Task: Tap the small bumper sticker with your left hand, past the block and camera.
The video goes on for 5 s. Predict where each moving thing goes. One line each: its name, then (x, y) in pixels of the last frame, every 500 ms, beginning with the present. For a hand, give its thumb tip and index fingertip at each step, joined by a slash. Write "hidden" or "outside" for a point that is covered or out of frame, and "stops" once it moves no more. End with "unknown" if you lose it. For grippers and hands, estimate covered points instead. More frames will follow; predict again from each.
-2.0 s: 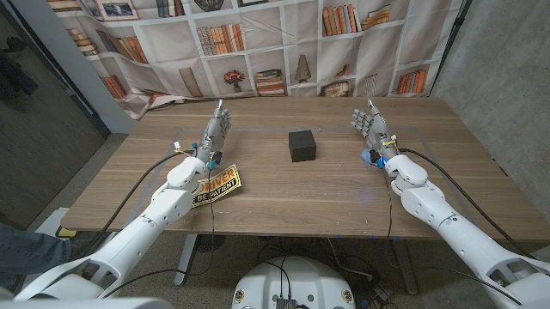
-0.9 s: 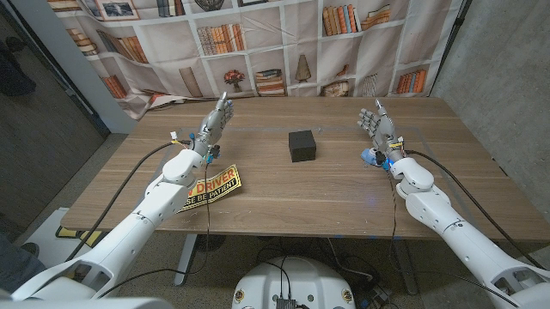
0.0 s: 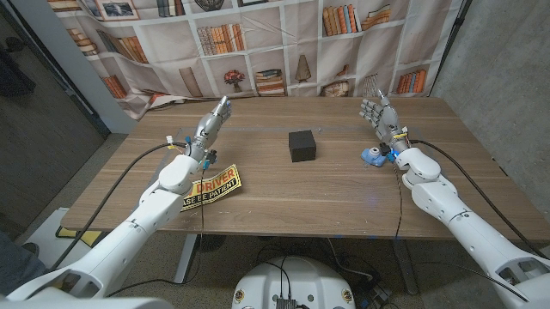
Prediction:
left robot hand: (225, 97)/(229, 102) (225, 105)/(229, 108) (225, 112)/(226, 115) (226, 118)/(221, 120) (223, 125)/(218, 125) (220, 133)/(215, 131) (217, 139)/(210, 136) (216, 148)/(207, 142) (215, 159)/(205, 152) (221, 165)/(207, 156) (232, 173)/(216, 158)
right robot hand: (379, 90)/(363, 100) (380, 92)/(364, 103) (381, 94)/(364, 105) (380, 94)/(363, 106) (379, 94)/(363, 106) (378, 94)/(362, 105) (376, 94)/(361, 106) (372, 93)/(357, 105) (368, 93)/(353, 105) stops

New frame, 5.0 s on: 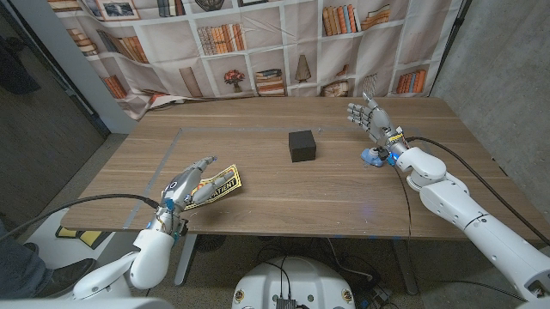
left robot hand: (232, 173)/(216, 158) (237, 179)/(222, 163) (237, 184)/(226, 167) (242, 186)/(227, 172) (245, 188)/(230, 176) (246, 190)/(232, 178) (247, 188)/(233, 177) (249, 185)/(235, 175) (249, 182)/(236, 175) (248, 180)/(236, 174) (247, 173)/(235, 167)

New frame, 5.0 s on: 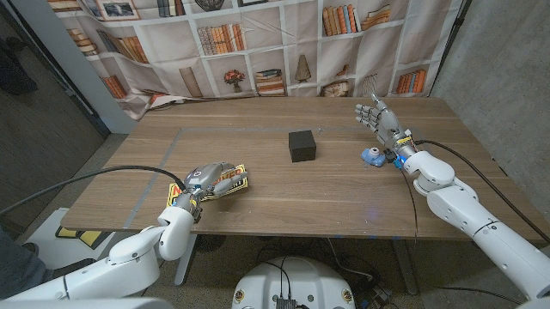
left robot hand: (247, 173)/(235, 167) (243, 178)/(229, 170) (235, 181)/(220, 175) (235, 184)/(220, 178) (239, 187)/(225, 180) (241, 191)/(228, 185) (242, 190)/(229, 183) (242, 190)/(230, 181) (242, 190)/(230, 183) (241, 183)/(229, 176) (240, 173)/(227, 167)

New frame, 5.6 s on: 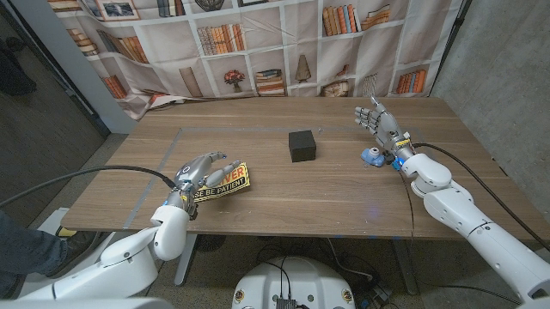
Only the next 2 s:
left robot hand: (239, 161)/(226, 155) (236, 136)/(224, 131) (233, 112)/(223, 107) (232, 96)/(223, 97) (229, 84)/(229, 89)
right robot hand: (372, 97)/(357, 109) (376, 98)/(360, 109) (381, 100)/(364, 109) (384, 100)/(367, 110) (387, 100)/(370, 108)

